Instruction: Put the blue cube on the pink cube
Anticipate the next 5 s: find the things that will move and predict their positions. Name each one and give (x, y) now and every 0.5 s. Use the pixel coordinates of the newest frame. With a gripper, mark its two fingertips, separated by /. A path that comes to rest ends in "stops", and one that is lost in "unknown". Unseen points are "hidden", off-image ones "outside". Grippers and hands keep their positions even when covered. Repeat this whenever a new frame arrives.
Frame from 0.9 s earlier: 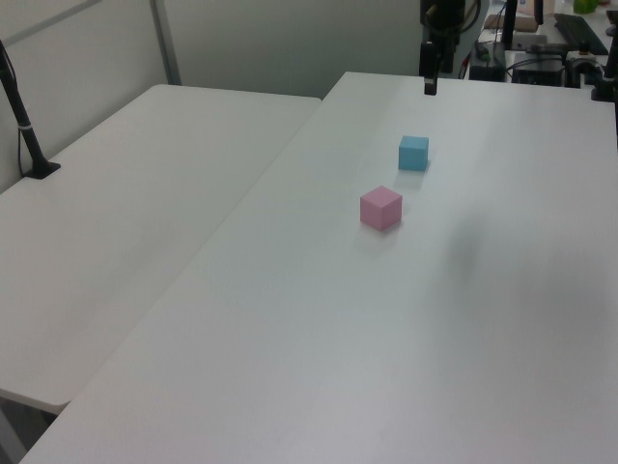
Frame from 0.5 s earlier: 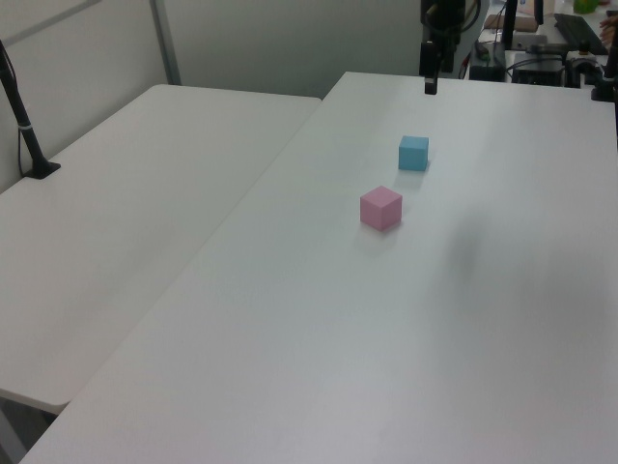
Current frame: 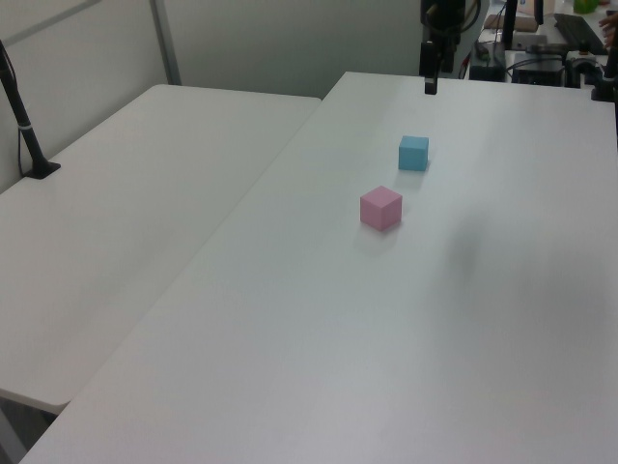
blue cube: (413, 154) (413, 154) (413, 154) (413, 154) (413, 154) (413, 154) (402, 152) (389, 159) (382, 177) (382, 185) (382, 185)
gripper: (447, 73)/(432, 93) (446, 73)/(434, 94) (436, 86)/(424, 106) (422, 112)/(408, 132) (426, 125)/(412, 145) (421, 140)/(409, 161) (410, 146)/(402, 159) (393, 145)/(385, 158) (387, 175)/(380, 189) (391, 154)/(379, 177) (438, 85)/(424, 105)

